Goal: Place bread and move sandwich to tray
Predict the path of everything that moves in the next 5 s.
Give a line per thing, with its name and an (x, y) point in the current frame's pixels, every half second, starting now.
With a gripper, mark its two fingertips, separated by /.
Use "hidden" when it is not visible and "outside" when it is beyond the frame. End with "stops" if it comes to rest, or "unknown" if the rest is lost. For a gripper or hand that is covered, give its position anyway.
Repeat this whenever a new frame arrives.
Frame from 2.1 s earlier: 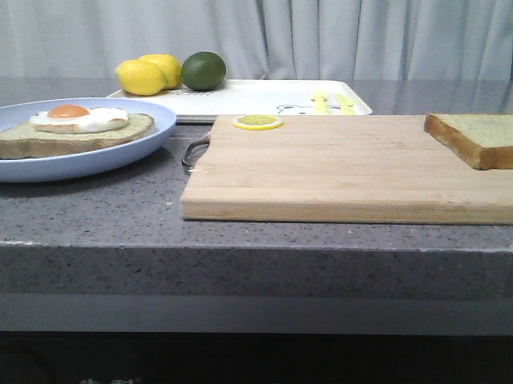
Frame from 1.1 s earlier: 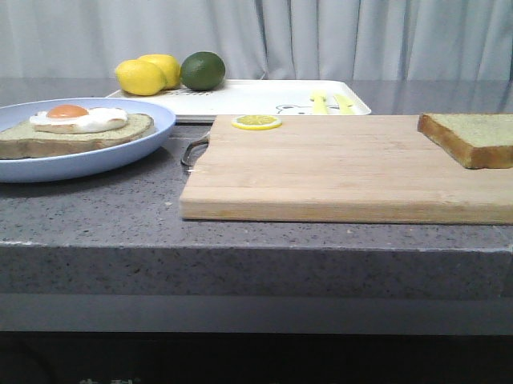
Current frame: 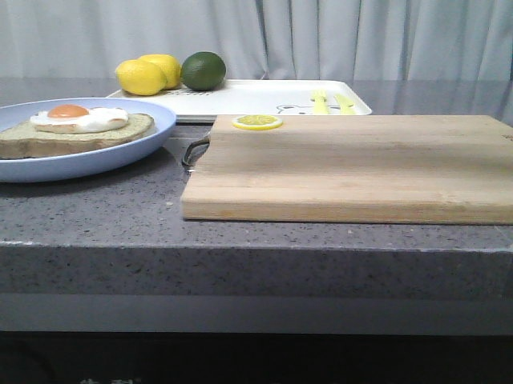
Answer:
plain bread slice: hidden hidden (50, 62) (56, 67) (63, 84) (75, 100) stops
robot's right gripper: outside outside (105, 30)/(110, 41) (113, 40)/(119, 52) (114, 26)/(135, 67) (167, 37)/(191, 74) outside outside outside outside outside

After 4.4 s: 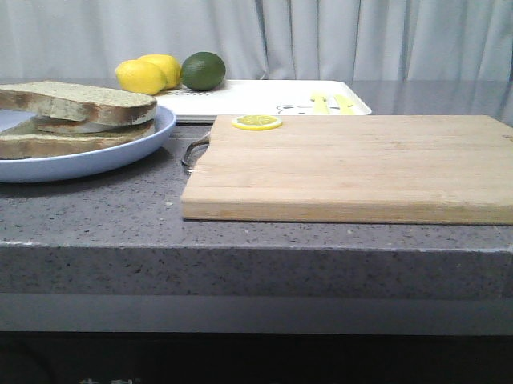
plain bread slice: (75, 102) (75, 102) (75, 102) (75, 102) (79, 102) (134, 61) (190, 21) (197, 51) (198, 67) stops
light blue plate: (67, 141) (67, 141) (67, 141) (67, 141) (71, 140) (127, 97) (183, 54) (189, 81) (188, 94) stops
bread slice with fried egg: (73, 134) (73, 134) (73, 134) (73, 134) (77, 134) (133, 90) (190, 47) (197, 73) (198, 85) stops
robot's left gripper: outside outside outside outside outside outside (103, 35)/(105, 33) (119, 81)/(120, 79) (112, 84)/(126, 69) (76, 11)/outside outside

